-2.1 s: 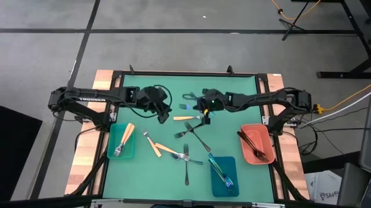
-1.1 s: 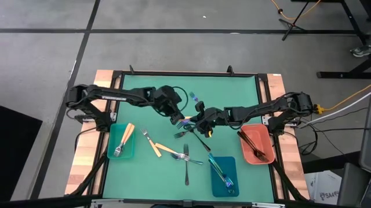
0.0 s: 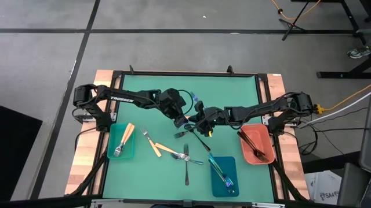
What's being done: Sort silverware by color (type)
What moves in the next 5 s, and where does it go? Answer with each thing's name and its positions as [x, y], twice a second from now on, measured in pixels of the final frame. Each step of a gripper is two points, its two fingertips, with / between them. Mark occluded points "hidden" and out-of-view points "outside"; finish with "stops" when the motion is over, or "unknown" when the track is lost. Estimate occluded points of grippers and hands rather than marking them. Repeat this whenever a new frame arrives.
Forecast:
iridescent fork: [191, 119] [190, 118] [190, 118] [191, 115] [192, 110] [196, 103] [202, 94] [205, 98] [208, 105] [210, 112] [211, 113]
robot's left gripper: [187, 120]/[188, 122] [187, 120]/[188, 121] [188, 120]/[188, 120] [188, 120]/[188, 120] [188, 116]/[188, 116] [189, 108]/[189, 108] [197, 101]/[197, 101] [202, 103]/[202, 103] [206, 113]/[206, 113] [206, 118]/[206, 118] [206, 118]/[206, 118]
robot's right gripper: [189, 119]/[189, 119] [189, 118]/[189, 118] [189, 118]/[189, 118] [190, 120]/[189, 117] [190, 119]/[189, 116] [191, 116]/[191, 112] [212, 102]/[213, 97] [227, 98]/[229, 95] [216, 109]/[216, 104] [211, 114]/[211, 109] [211, 115]/[211, 110]

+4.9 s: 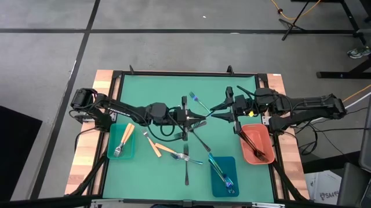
iridescent fork: [211, 113] [211, 113] [211, 113] [212, 114] [212, 116] [213, 117] [216, 138] [219, 159] [221, 172] stops
robot's left gripper: [206, 117]/[206, 118] [206, 118]/[206, 118] [205, 117]/[205, 117] [205, 115]/[205, 119] [202, 118]/[202, 122] [195, 121]/[196, 125] stops
robot's right gripper: [211, 115]/[211, 110] [211, 113]/[211, 112] [211, 112]/[211, 112] [211, 111]/[211, 111] [212, 112]/[212, 112] [213, 115]/[213, 115] [216, 130]/[216, 130] [219, 157]/[219, 157] [223, 170]/[223, 170] stops

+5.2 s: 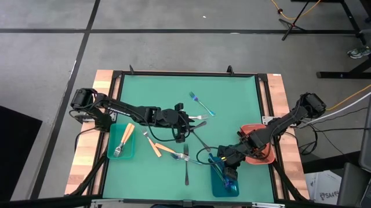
robot's left gripper: [194, 122]/[195, 126] [194, 122]/[195, 126] [194, 122]/[195, 126] [194, 122]/[195, 126] [194, 122]/[195, 126] [194, 122]/[195, 126] [194, 122]/[195, 126] [194, 123]/[195, 127] [193, 128]/[193, 132] [188, 127]/[189, 130] [186, 130]/[187, 133]

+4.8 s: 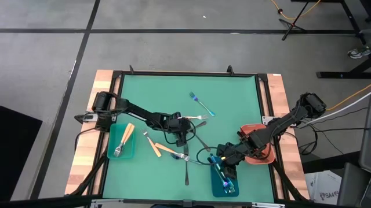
black fork: [191, 129] [191, 129] [192, 130] [200, 129] [213, 113] [220, 97] [225, 87] [227, 87] [228, 87] [229, 88] [230, 90]
robot's left gripper: [187, 129]/[188, 133] [186, 131]/[187, 133] [186, 132]/[187, 132] [195, 131]/[195, 132] [208, 113]/[208, 114] [217, 95]/[218, 95] [221, 90]/[221, 90] [222, 91]/[223, 91] [223, 92]/[223, 92] stops
robot's right gripper: [220, 171]/[221, 167] [220, 171]/[221, 167] [220, 171]/[221, 167] [222, 168]/[222, 163] [224, 142]/[225, 137] [231, 112]/[234, 108] [234, 97]/[238, 95] [233, 91]/[237, 89] [233, 88]/[236, 87] [233, 88]/[236, 86] [231, 90]/[233, 90]

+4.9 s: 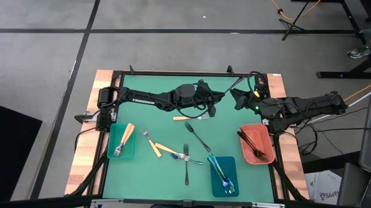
black fork: [230, 89] [231, 94] [231, 97] [232, 98] [230, 116] [228, 133] [228, 136] [228, 139] stops
robot's left gripper: [224, 94]/[224, 94] [225, 99]/[225, 99] [225, 102]/[225, 102] [224, 102]/[224, 103] [223, 102]/[224, 104] [218, 109]/[219, 112] [210, 113]/[210, 116] [201, 115]/[201, 119] [188, 115]/[188, 118] [175, 107]/[176, 110] [170, 112]/[170, 115]
robot's right gripper: [231, 90]/[234, 89] [233, 88]/[235, 87] [233, 88]/[235, 87] [233, 88]/[233, 88] [232, 90]/[232, 90] [230, 95]/[230, 95] [228, 103]/[228, 103] [224, 110]/[227, 107] [219, 121]/[221, 118] [218, 131]/[220, 129] [219, 139]/[223, 138]

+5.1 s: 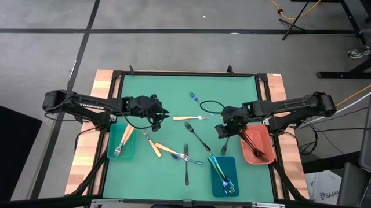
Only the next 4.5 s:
black fork: [228, 140] [228, 140] [228, 140] [227, 141] [225, 141] [224, 141] [224, 141] [227, 139] [238, 134] [248, 136]
robot's right gripper: [219, 138]/[224, 137] [224, 139]/[229, 138] [225, 141]/[230, 140] [224, 140]/[229, 139] [224, 140]/[227, 139] [224, 139]/[224, 139] [223, 137]/[223, 137] [226, 140]/[226, 140] [238, 135]/[238, 135] [249, 136]/[249, 136]

